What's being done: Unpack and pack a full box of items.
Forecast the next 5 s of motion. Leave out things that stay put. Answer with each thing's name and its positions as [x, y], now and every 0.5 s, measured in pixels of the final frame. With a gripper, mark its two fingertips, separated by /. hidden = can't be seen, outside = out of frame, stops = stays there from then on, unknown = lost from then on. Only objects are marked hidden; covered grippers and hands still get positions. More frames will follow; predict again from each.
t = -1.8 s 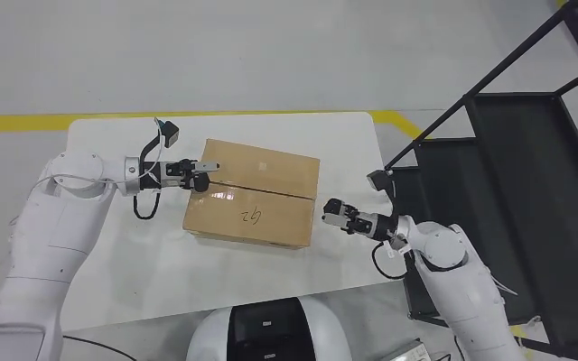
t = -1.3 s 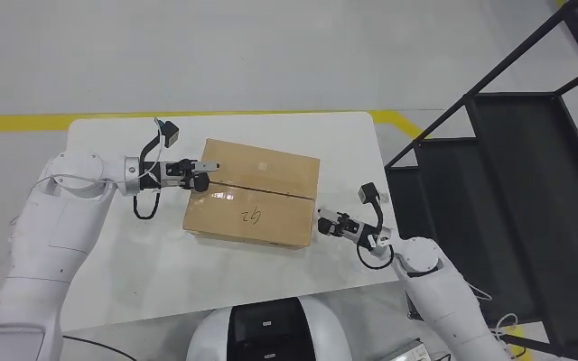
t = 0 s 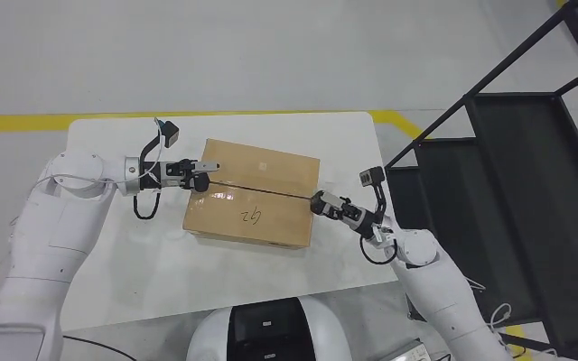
robot's right gripper: [324, 195]/[312, 199] [305, 191]/[306, 194] [303, 196]/[315, 194] [323, 174]/[324, 183] [322, 162]/[312, 184] [326, 139]/[319, 160] [328, 147]/[331, 156] [319, 173]/[319, 173] [286, 178]/[286, 178] [279, 183]/[279, 183] [265, 185]/[276, 187]

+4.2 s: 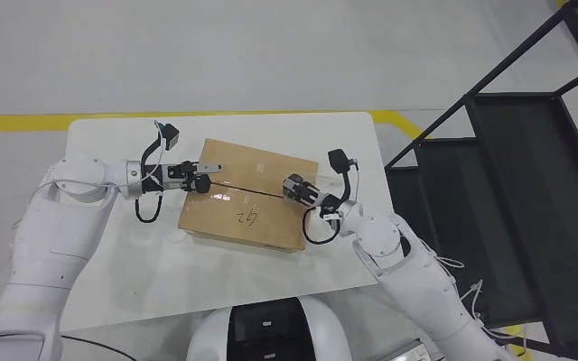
cardboard box: [250, 196] [249, 196] [248, 196] [247, 196] [255, 197] [263, 197] [267, 198] stops
robot's left gripper: [207, 184]/[218, 166] [207, 182]/[218, 164] [206, 176]/[212, 159] [179, 160]/[187, 140] [198, 177]/[210, 157] [213, 177]/[223, 158] [213, 168]/[219, 149] [199, 163]/[199, 142] [191, 162]/[190, 141] [178, 162]/[172, 141] [180, 162]/[174, 142]
robot's right gripper: [283, 180]/[283, 180] [275, 185]/[276, 185] [254, 187]/[278, 189] [241, 197]/[276, 194] [230, 199]/[263, 196] [243, 191]/[271, 192] [239, 202]/[267, 192] [256, 196]/[285, 188] [232, 201]/[263, 193] [226, 204]/[254, 202] [232, 202]/[259, 199]

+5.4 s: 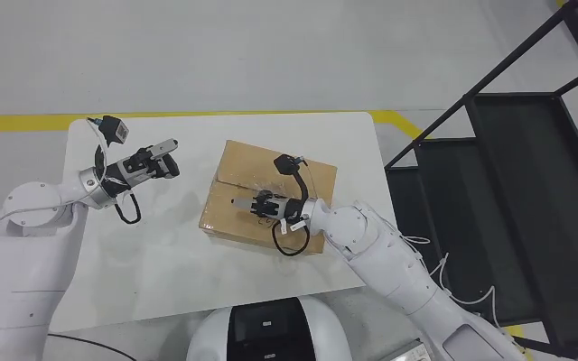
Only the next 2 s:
robot's left gripper: [180, 162]/[174, 142] [180, 162]/[174, 142] [180, 162]/[174, 142] [180, 162]/[174, 142] [185, 153]/[174, 127]
robot's right gripper: [232, 202]/[259, 199] [231, 181]/[254, 188] [205, 173]/[230, 185] [199, 170]/[219, 183] [291, 147]/[276, 159]

